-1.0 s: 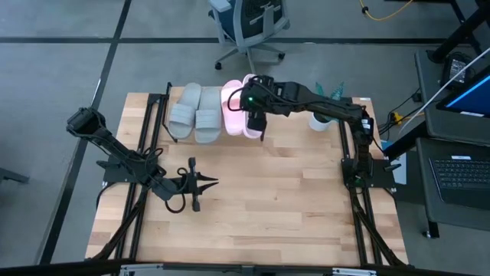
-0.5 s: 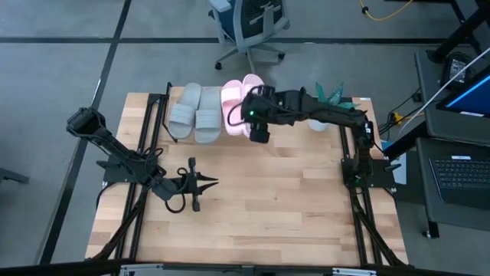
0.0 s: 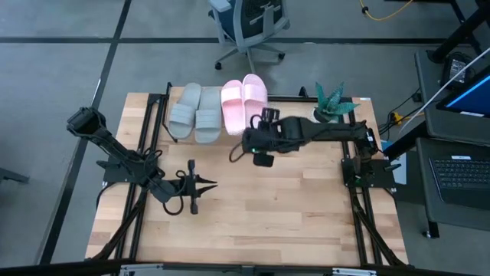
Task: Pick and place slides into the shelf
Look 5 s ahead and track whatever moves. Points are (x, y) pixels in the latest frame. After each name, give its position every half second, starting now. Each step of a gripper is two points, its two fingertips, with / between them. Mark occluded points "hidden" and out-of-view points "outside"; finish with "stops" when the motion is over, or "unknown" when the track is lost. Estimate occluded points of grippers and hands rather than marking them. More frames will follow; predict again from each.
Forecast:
robot's left gripper: (218, 183)/(218, 185) (214, 193)/(213, 195) (214, 191)/(214, 193) (210, 166)/(211, 168) (203, 147)/(203, 149) (198, 140)/(199, 142) (191, 142)/(192, 144) (193, 148)/(193, 150) stops
robot's right gripper: (257, 136)/(258, 129) (262, 152)/(263, 149) (261, 164)/(262, 161) (273, 167)/(273, 163) (282, 169)/(282, 165) (296, 163)/(295, 159) (305, 168)/(304, 165) (308, 173)/(306, 170) (309, 178)/(307, 175) (309, 175)/(308, 172) (310, 174)/(308, 171)

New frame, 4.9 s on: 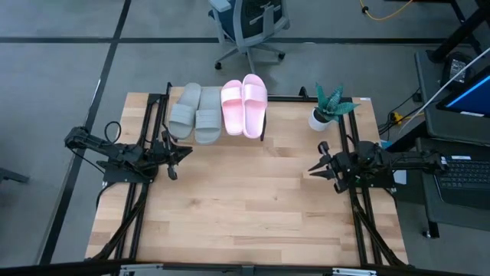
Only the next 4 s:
robot's right gripper: (310, 174)/(309, 171) (309, 167)/(308, 164) (307, 161)/(307, 158) stops

